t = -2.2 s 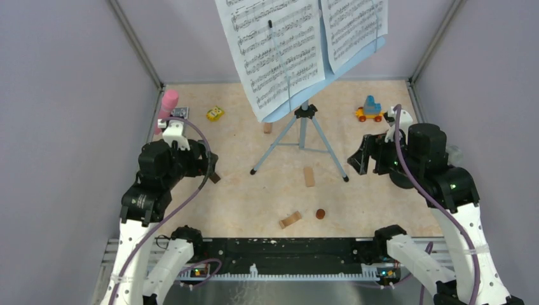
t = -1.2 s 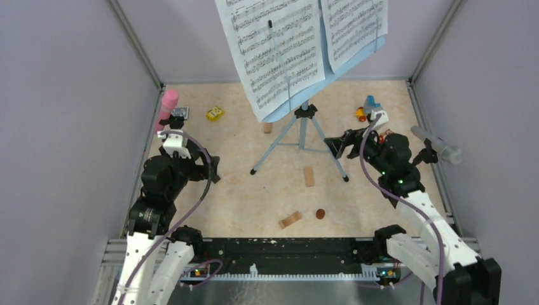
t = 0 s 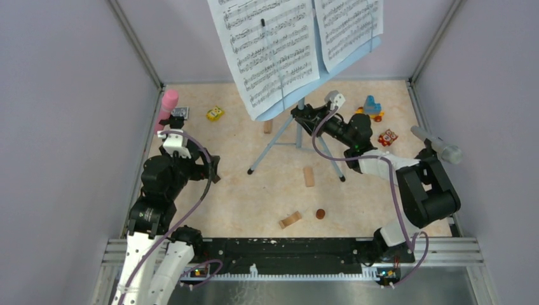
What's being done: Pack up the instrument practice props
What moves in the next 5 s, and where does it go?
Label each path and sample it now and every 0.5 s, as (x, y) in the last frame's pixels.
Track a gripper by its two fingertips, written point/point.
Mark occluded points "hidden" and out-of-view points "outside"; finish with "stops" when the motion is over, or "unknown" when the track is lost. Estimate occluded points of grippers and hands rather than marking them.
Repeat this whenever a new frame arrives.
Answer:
light blue music stand: (296, 64) (286, 56) (284, 49) (289, 48) stops
sheet of music: (348, 24) (337, 25) (334, 27) (337, 27) stops
sheet of music: (266, 47) (247, 39) (236, 28) (240, 25) stops
flat light wooden block: (309, 176) (306, 176) (301, 176) stops
robot's left gripper: (194, 154)/(219, 156) (194, 154)/(219, 156) (194, 153)/(219, 155) (194, 153)/(219, 156) (196, 153)/(221, 156) (199, 147)/(223, 148) (200, 131)/(224, 132) (204, 71)/(225, 79) (261, 47)/(280, 61) (271, 32)/(289, 45) (286, 39)/(302, 49)
robot's right gripper: (296, 118)/(300, 113) (286, 111)/(289, 110) (285, 103)/(287, 103) (286, 103)/(289, 103) (288, 121)/(301, 117) (305, 154)/(327, 151) (329, 166)/(351, 166) (349, 130)/(370, 123) (347, 84)/(371, 77) (348, 71)/(371, 68) (356, 78)/(378, 74)

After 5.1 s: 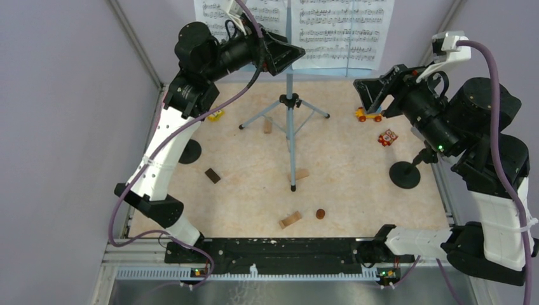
sheet of music: (341, 29) (341, 29) (341, 29) (342, 29) (342, 29) (341, 31) (340, 31) (338, 31) (325, 35) (296, 45) (273, 77)
robot's left gripper: (288, 39)/(304, 49) (296, 43)/(312, 53) (306, 37)/(317, 46) (312, 40)/(315, 43) (314, 46)/(314, 46) (314, 48)/(314, 48) (314, 49)/(314, 49) (313, 50)/(313, 50) (306, 50)/(306, 50) (278, 69)/(278, 69) (252, 115)/(252, 115)
robot's right gripper: (357, 79)/(379, 76) (358, 83)/(377, 80) (345, 83)/(360, 81) (337, 54)/(359, 54) (344, 43)/(358, 44) (347, 37)/(359, 37) (344, 30)/(353, 30) (337, 27)/(337, 27) (341, 28)/(341, 28) (345, 29)/(345, 29) (353, 38)/(358, 37)

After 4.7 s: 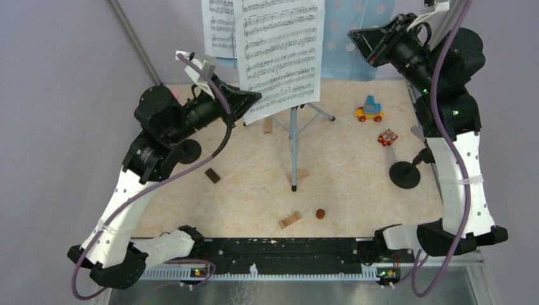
sheet of music: (279, 52) (268, 100) (271, 146) (285, 161) (331, 178) (370, 167) (364, 169) (361, 169) (357, 170) stops
robot's left gripper: (261, 93)/(261, 93) (247, 140)/(247, 140) (253, 170)/(253, 170) (279, 175)/(279, 175) (343, 184)/(343, 184) (365, 170)/(365, 170) (340, 174)/(340, 174) (335, 167)/(343, 169) (319, 161)/(339, 172) (256, 143)/(279, 156) (236, 92)/(268, 102)
robot's right gripper: (349, 32)/(351, 32) (359, 49)/(367, 47) (374, 95)/(383, 94) (380, 115)/(389, 114) (389, 123)/(399, 123) (403, 128)/(415, 128) (397, 133)/(409, 133) (395, 137)/(407, 137) (392, 138)/(405, 138) (356, 133)/(366, 126) (292, 92)/(301, 86)

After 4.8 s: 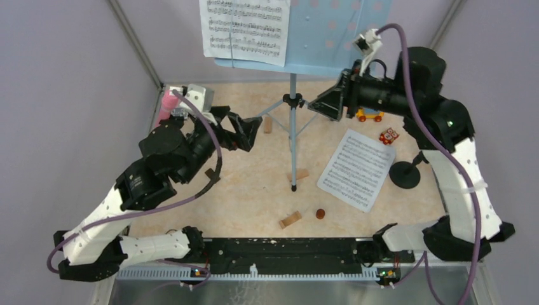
sheet of music: (245, 25) (245, 25) (245, 25) (245, 24) (243, 24) (242, 24) (242, 24) (242, 24) (242, 24) (245, 24) (271, 26)
robot's left gripper: (233, 107)/(263, 117) (220, 40)/(254, 46) (213, 30)/(233, 33) (228, 29)/(244, 34) (232, 30)/(247, 36) (234, 34)/(249, 39) (237, 36)/(250, 41) (237, 37)/(249, 41) (229, 25)/(245, 30) (238, 22)/(238, 22) (237, 23)/(237, 23)
robot's right gripper: (308, 105)/(316, 98) (295, 55)/(308, 51) (288, 31)/(300, 31) (281, 28)/(293, 29) (273, 32)/(284, 32) (272, 49)/(281, 50) (268, 37)/(277, 38) (270, 19)/(273, 18) (273, 14)/(273, 14) (274, 13)/(274, 13) (299, 14)/(299, 14)

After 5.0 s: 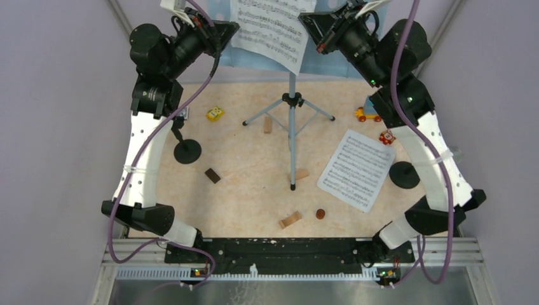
sheet of music: (271, 26) (339, 64) (342, 152) (353, 169) (352, 169) (353, 169) (351, 168) (347, 167) stops
robot's left gripper: (237, 23)/(237, 23) (235, 26)/(236, 26) (226, 40)/(244, 49) (215, 75)/(236, 87) (222, 86)/(242, 96) (224, 88)/(243, 98) (224, 90)/(244, 100) (223, 96)/(243, 106) (226, 128)/(245, 135) (256, 136)/(272, 145) (275, 108)/(294, 119)
robot's right gripper: (299, 15)/(299, 15) (357, 93)/(357, 93) (362, 162)/(362, 162) (357, 164)/(357, 164) (362, 169)/(362, 169) (362, 163)/(362, 163) (365, 162)/(365, 162) (378, 136)/(399, 144) (352, 133)/(368, 132) (337, 150)/(348, 150) (335, 161)/(344, 161)

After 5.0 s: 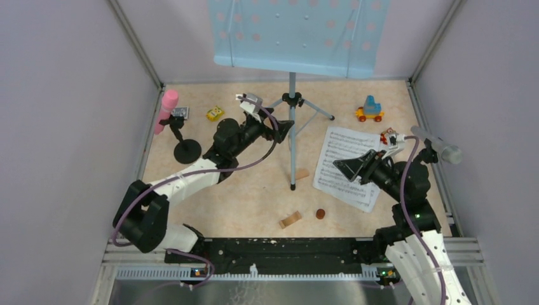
light blue music stand: (296, 48) (296, 48) (296, 47) (295, 50) (279, 60) (261, 69) (260, 69) (261, 69) (262, 68) (261, 68) (258, 66)
robot's left gripper: (274, 110)/(293, 121) (287, 86)/(304, 99) (297, 77)/(307, 85) (303, 82)/(307, 86) (292, 100)/(295, 104) (280, 106)/(283, 110) (280, 105)/(284, 109) (281, 105)/(284, 109) (283, 106)/(286, 109) (283, 106)/(286, 110) (279, 103)/(282, 107)
robot's right gripper: (335, 160)/(344, 160) (334, 164)/(342, 165) (334, 167)/(342, 168) (334, 166)/(341, 167) (302, 168)/(308, 168) (295, 146)/(301, 147) (290, 126)/(293, 129) (284, 120)/(286, 123) (280, 119)/(281, 122) (277, 123)/(277, 124) (273, 121)/(273, 121)

